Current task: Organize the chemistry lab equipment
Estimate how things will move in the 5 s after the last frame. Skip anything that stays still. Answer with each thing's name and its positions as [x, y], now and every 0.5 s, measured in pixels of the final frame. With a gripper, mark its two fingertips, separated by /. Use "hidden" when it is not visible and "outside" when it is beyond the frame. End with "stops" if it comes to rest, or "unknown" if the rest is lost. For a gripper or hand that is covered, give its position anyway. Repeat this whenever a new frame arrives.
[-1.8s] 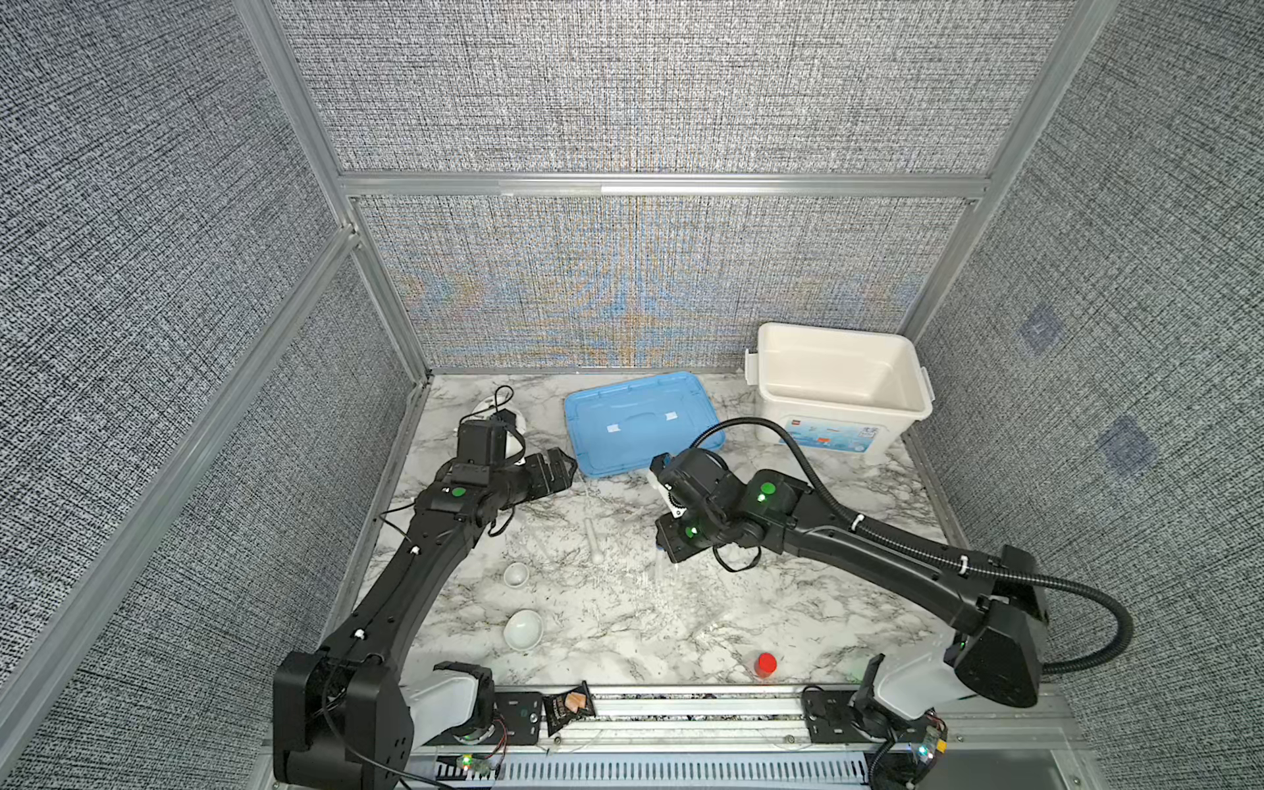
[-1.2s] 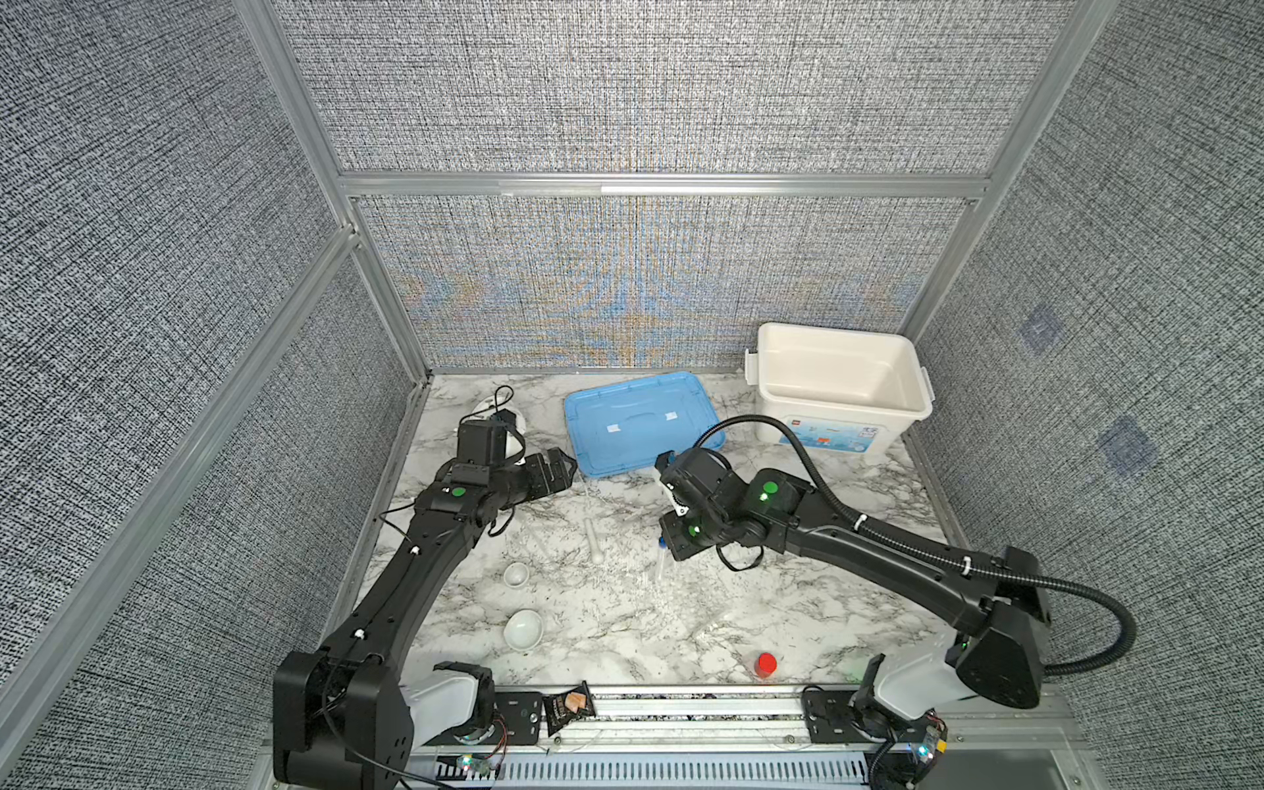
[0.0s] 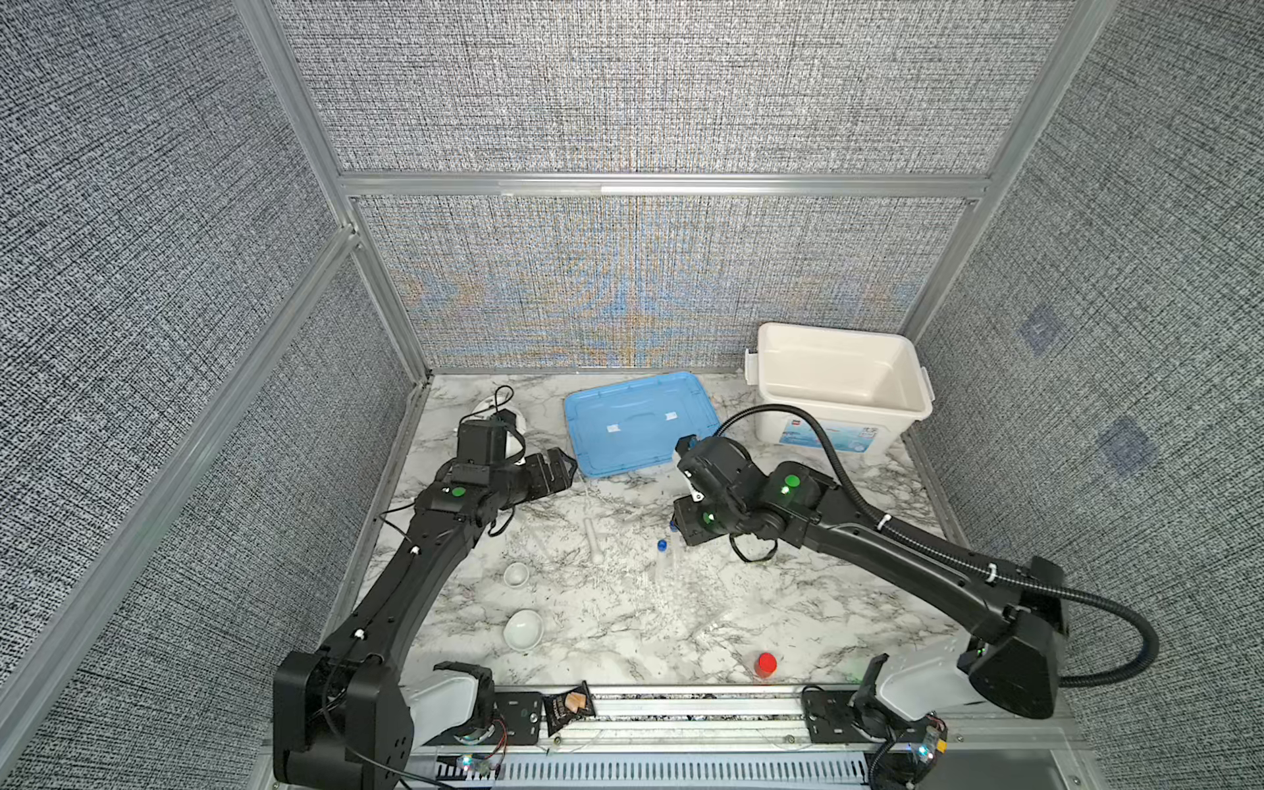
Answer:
robot's right gripper: [674, 521]/[694, 514] [677, 523]/[696, 518] [683, 527]/[701, 522] [686, 526]/[704, 521] [684, 524]/[702, 518] [679, 524]/[698, 517] [679, 526]/[697, 521] [686, 523]/[704, 518] [683, 523]/[701, 518] [682, 522]/[700, 517] [691, 538]/[725, 524]

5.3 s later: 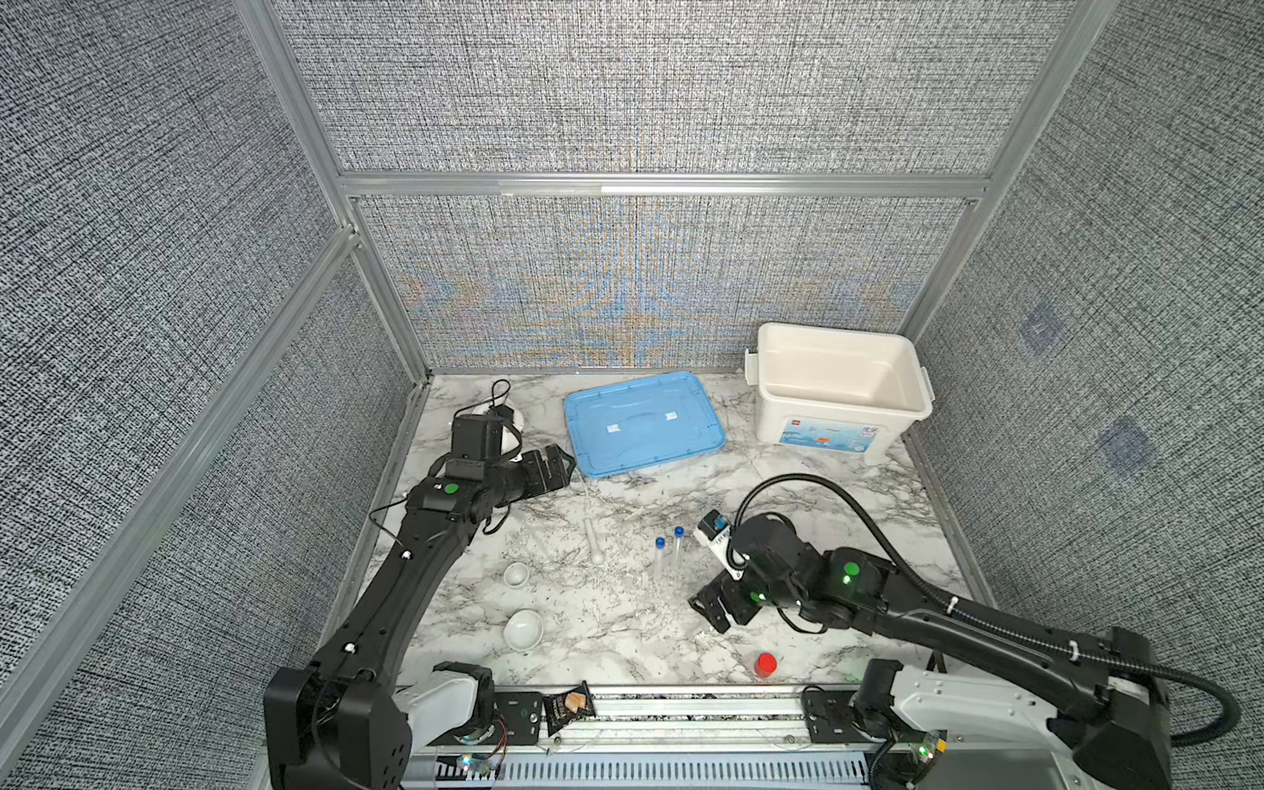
robot's left gripper: [528, 477]/[572, 462] [510, 487]/[558, 474] [509, 487]/[558, 475] [507, 490]/[556, 478] stops
robot's right gripper: [691, 601]/[728, 566] [695, 637]/[732, 604] [679, 637]/[717, 604] [669, 641]/[710, 611] [676, 631]/[716, 609] [687, 625]/[725, 608] [690, 617]/[733, 602] [693, 622]/[738, 603] [684, 619]/[724, 592] [679, 610]/[717, 588] [694, 610]/[730, 593]

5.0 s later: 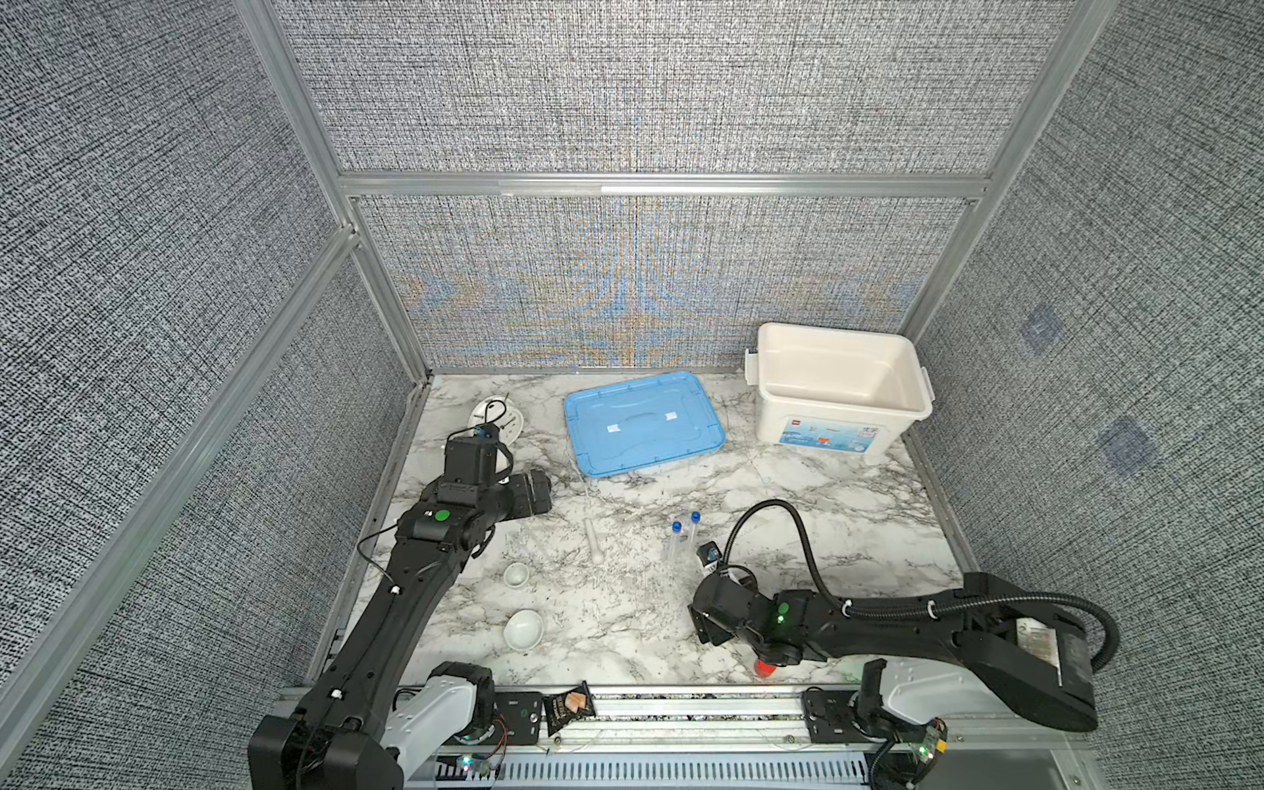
blue-capped test tube: [673, 543] [731, 537] [780, 537] [773, 537] [765, 546] [766, 557] stops
blue-capped test tube: [693, 533] [752, 533] [803, 537] [796, 536] [787, 544] [790, 555] stops
robot's left gripper: [497, 492]/[548, 483] [494, 491]/[546, 482] [497, 489]/[548, 480] [498, 489]/[549, 479] [504, 487]/[554, 478] [505, 487]/[554, 479] [509, 479]/[558, 470] [518, 467]/[566, 458] [525, 459]/[571, 448] [542, 461]/[584, 447] [549, 473]/[588, 457]
robot's right gripper: [695, 610]/[730, 593] [728, 607]/[766, 597] [775, 604]/[816, 610] [765, 606]/[807, 608] [763, 627]/[803, 625] [762, 630]/[803, 628] [765, 623]/[811, 621] [779, 578]/[826, 576] [758, 449]/[809, 449] [742, 393]/[786, 394] [755, 384]/[784, 386]

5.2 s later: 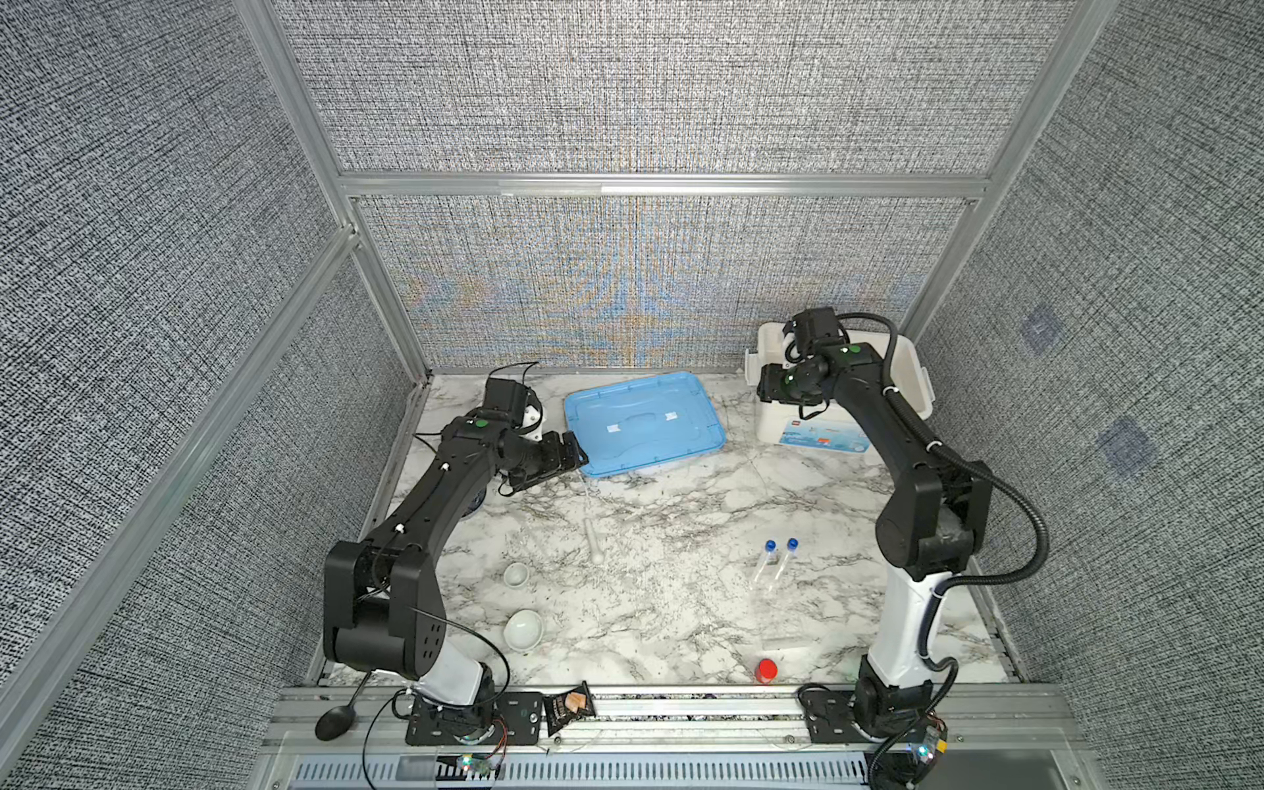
white plastic bin: [837, 389] [836, 389] [832, 393] [827, 395] [816, 401] [816, 403] [816, 404] [816, 405] [814, 411] [797, 445] [760, 451]
robot's right gripper: [759, 391]/[786, 393] [760, 390]/[777, 392] [762, 407]/[776, 408] [758, 406]/[768, 406] [749, 435]/[755, 434] [755, 441]/[776, 439] [738, 413]/[762, 410] [741, 414]/[756, 411] [746, 420]/[752, 419] [729, 473]/[735, 471] [695, 487]/[700, 485]

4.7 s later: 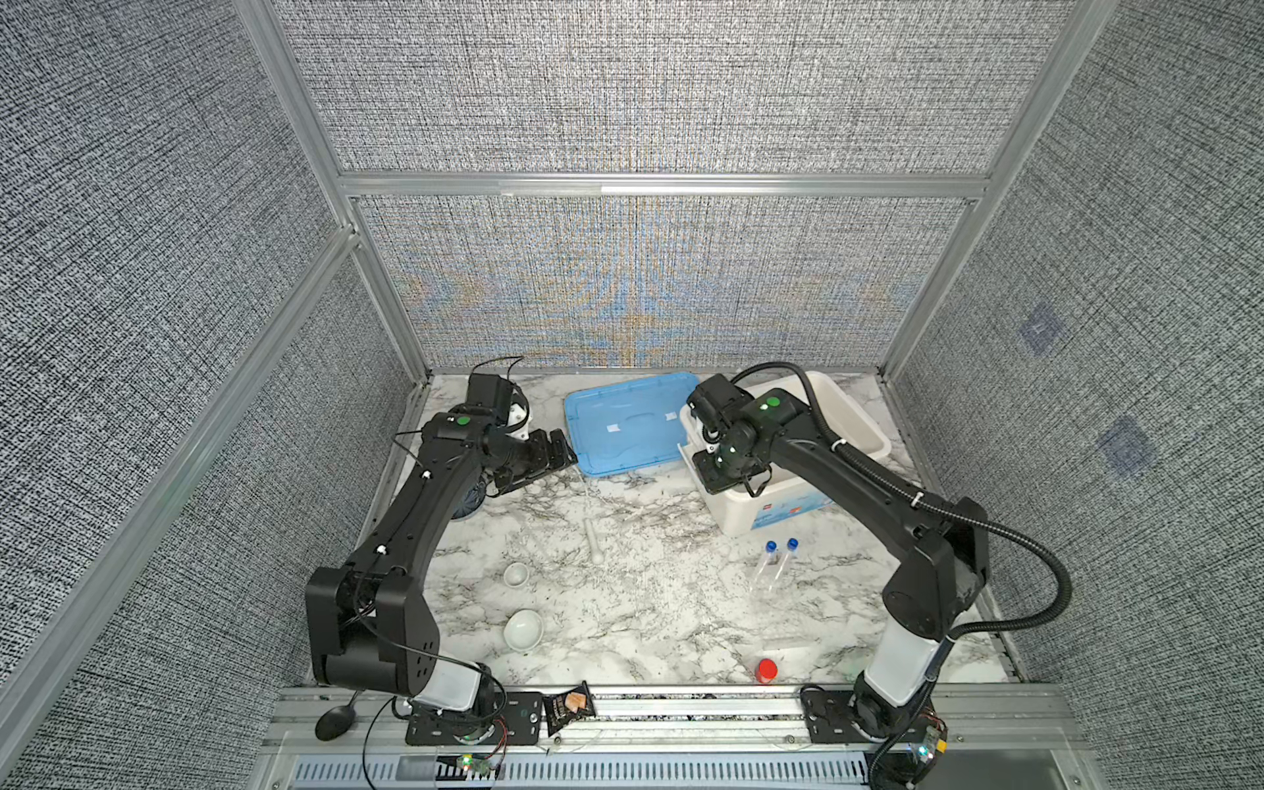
white plastic bin: [782, 452] [739, 452] [698, 460] [684, 466] stops
robot's left gripper: [533, 478]/[575, 460] [528, 484]/[571, 466] [518, 495]/[562, 473] [502, 520]/[540, 495] [506, 533]/[536, 513] [507, 575]/[535, 560] [521, 575]/[540, 565] [525, 565]/[528, 563] [545, 461]/[549, 460] [646, 447]/[649, 447] [660, 486]/[663, 487]
robot's right gripper: [713, 481]/[719, 479] [668, 488]/[673, 486] [631, 505]/[637, 503] [602, 522]/[620, 515] [624, 487]/[648, 476] [631, 480]/[655, 470] [628, 475]/[652, 464] [622, 476]/[647, 466] [678, 426]/[717, 417] [743, 414]/[786, 412] [761, 424]/[804, 427]

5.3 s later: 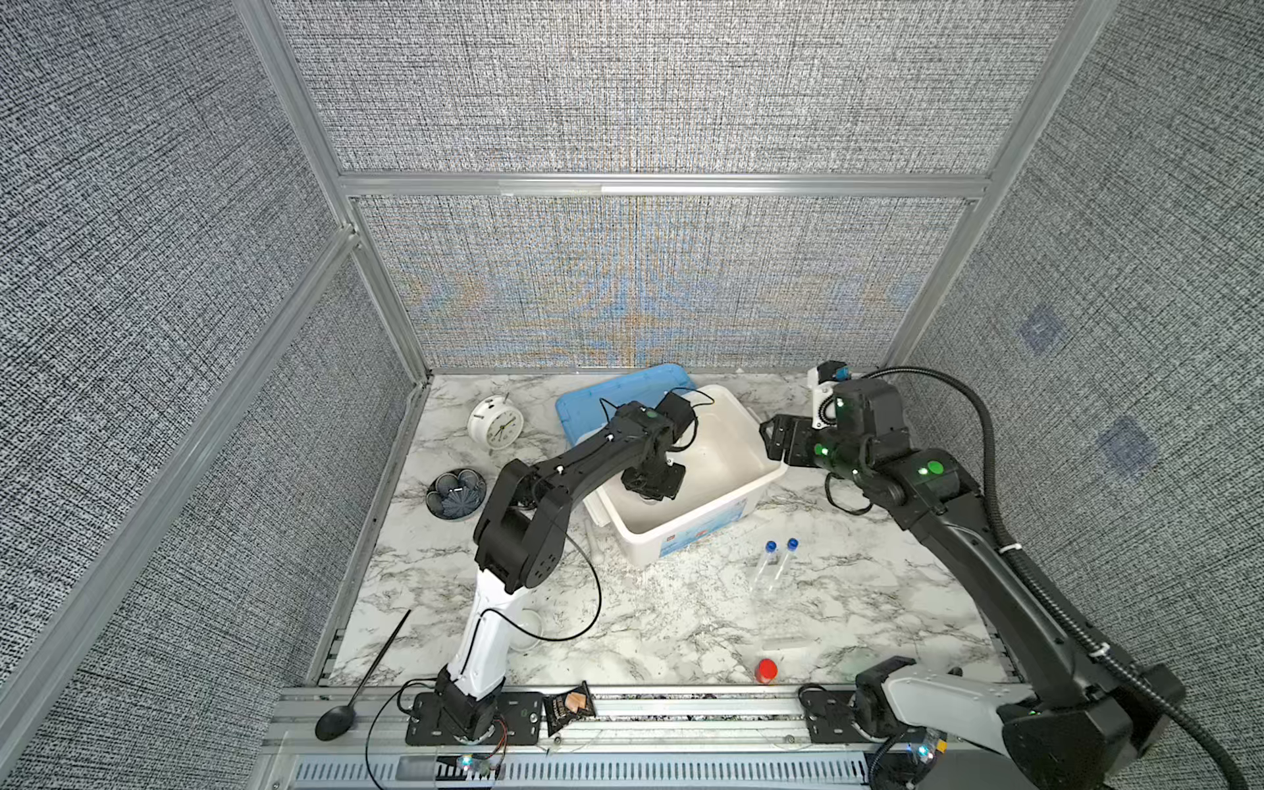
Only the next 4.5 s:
white evaporating dish: [521, 628] [521, 628] [521, 628] [521, 628] [520, 628] [517, 630] [517, 627] [519, 628] [523, 624] [531, 588]
robot's left gripper: [658, 496]/[661, 497] [652, 491]/[666, 496] [644, 446]/[667, 454] [542, 541]/[571, 545] [491, 628]/[547, 603] [506, 643]/[554, 615] [504, 643]/[549, 614] [497, 650]/[543, 619] [509, 644]/[542, 621] [516, 622]/[548, 600]

